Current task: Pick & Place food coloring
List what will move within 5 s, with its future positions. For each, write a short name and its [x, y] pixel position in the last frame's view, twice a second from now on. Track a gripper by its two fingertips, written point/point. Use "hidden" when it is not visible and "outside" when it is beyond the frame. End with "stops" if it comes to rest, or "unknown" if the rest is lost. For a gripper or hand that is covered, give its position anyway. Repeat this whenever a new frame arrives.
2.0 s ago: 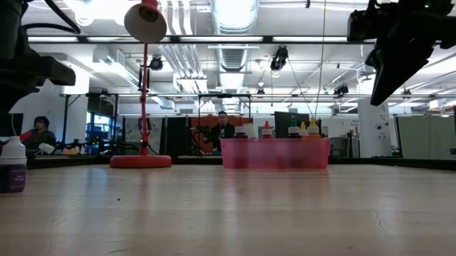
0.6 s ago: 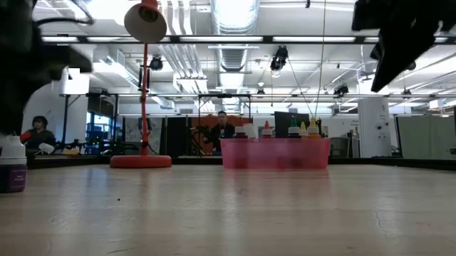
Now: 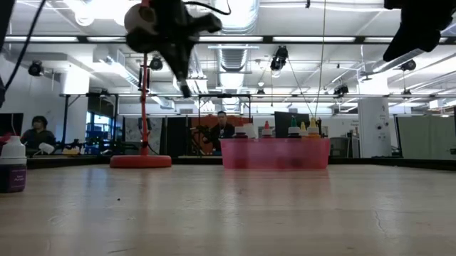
small dark food coloring bottle: [185, 88] [222, 95] [247, 119] [244, 132] [241, 144] [241, 150] [241, 151] hidden hidden hidden hidden
robot's left gripper: [182, 80]/[184, 79] [221, 91]/[222, 91] [243, 115]/[244, 115] [245, 134]/[246, 134] [242, 144]/[242, 144] [244, 147]/[244, 148] [244, 147]/[245, 148] [242, 144]/[245, 146] [246, 115]/[249, 116] [219, 101]/[221, 102] [185, 56]/[188, 55]
robot's right gripper: [386, 59]/[386, 60] [372, 70]/[373, 71] [358, 90]/[360, 91] [342, 107]/[344, 107] [335, 107]/[337, 107] [335, 107]/[337, 107] [335, 107]/[337, 107] [335, 107]/[337, 107] [334, 106]/[335, 107] [317, 99]/[318, 100] [317, 100]/[318, 100]

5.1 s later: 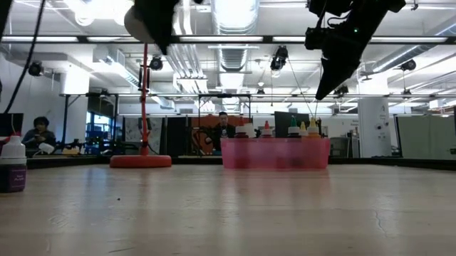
purple food coloring bottle: [13, 166] [13, 166] [13, 166] [13, 166] [13, 166] [13, 166] [14, 166] [49, 161] [143, 125] [199, 108] [215, 117]
robot's left gripper: [166, 54]/[169, 51] [21, 84]/[2, 69] [23, 118]/[3, 114] [20, 142]/outside [35, 145]/[17, 144] [26, 153]/[7, 153] [31, 153]/[14, 152] [35, 155]/[32, 154] [162, 120]/[163, 120] [198, 93]/[199, 93] [223, 105]/[224, 105]
robot's right gripper: [317, 100]/[318, 100] [317, 99]/[317, 99] [313, 97]/[314, 98] [312, 97]/[312, 97] [311, 97]/[312, 97] [312, 98]/[312, 98] [313, 100]/[314, 100] [312, 96]/[312, 96] [317, 54]/[318, 55] [324, 61]/[325, 62] [299, 84]/[300, 84]

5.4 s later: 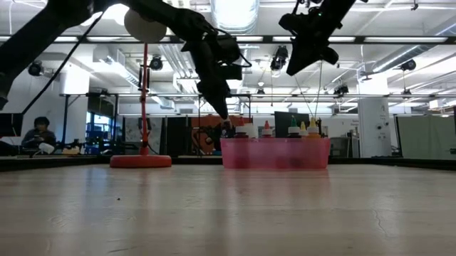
purple food coloring bottle: [227, 124] [231, 131] [232, 141] [230, 148] [227, 151] [227, 151] hidden hidden hidden hidden hidden
robot's left gripper: [224, 119]/[224, 119] [228, 127]/[228, 128] [231, 136]/[232, 136] [227, 144]/[228, 144] [220, 145]/[221, 145] [228, 146]/[229, 147] [229, 148]/[230, 148] [226, 152]/[228, 152] [227, 141]/[230, 142] [190, 103]/[192, 102] [129, 105]/[128, 103]
robot's right gripper: [288, 75]/[289, 75] [295, 81]/[296, 82] [299, 90]/[301, 91] [303, 96]/[304, 97] [306, 98]/[307, 98] [307, 99]/[308, 99] [307, 99]/[308, 99] [306, 99]/[307, 99] [306, 99]/[307, 99] [298, 94]/[299, 95] [283, 89]/[283, 89]

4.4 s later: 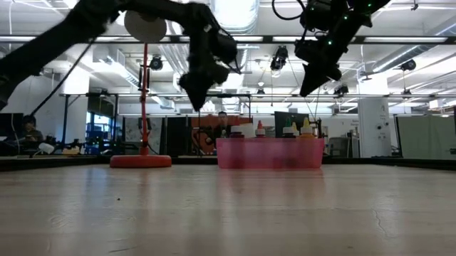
robot's left gripper: [195, 110]/[198, 109] [146, 103]/[146, 102] [63, 86]/[58, 80] outside outside outside outside outside outside outside outside
robot's right gripper: [301, 96]/[302, 97] [285, 87]/[286, 87] [272, 100]/[272, 100] [267, 96]/[267, 96] stops

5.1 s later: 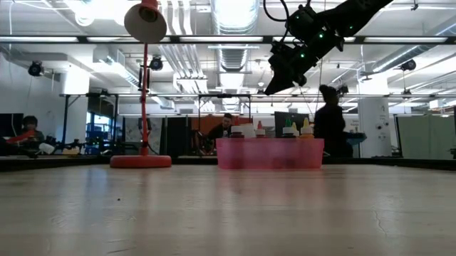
white-labelled food coloring bottle: hidden hidden [10, 151] [111, 135] [191, 110] [230, 114] [250, 110] [239, 113] [227, 115] [223, 110] [202, 104]
robot's left gripper: outside outside outside [114, 139]/[113, 140] [186, 113]/[186, 113] [224, 125]/[224, 125] [243, 112]/[244, 112] [222, 119]/[223, 119] [217, 118]/[217, 118] [214, 109]/[215, 109] [194, 105]/[194, 104]
robot's right gripper: [265, 94]/[266, 94] [265, 94]/[266, 94] [276, 71]/[277, 71] [307, 60]/[308, 61] [320, 73]/[321, 74] [313, 74]/[314, 75] [315, 76]/[316, 77] [316, 78]/[317, 79] [322, 84]/[323, 84] stops

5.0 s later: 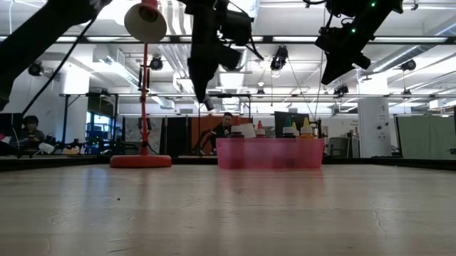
white-labelled food coloring bottle: [207, 102] [124, 138] [102, 159] [116, 160] [125, 159] stops
robot's left gripper: [197, 104]/[197, 103] [115, 131]/[113, 130] [93, 157]/[91, 158] [108, 161]/[106, 162] [109, 156]/[106, 157] [125, 145]/[121, 146] [132, 130]/[133, 129] [114, 134]/[124, 133] [120, 138]/[129, 138] [118, 149]/[128, 148] [122, 155]/[131, 155]
robot's right gripper: [323, 84]/[324, 84] [322, 85]/[323, 85] [322, 85]/[323, 85] [324, 88]/[325, 89] [322, 91]/[323, 91] [314, 86]/[315, 86] stops

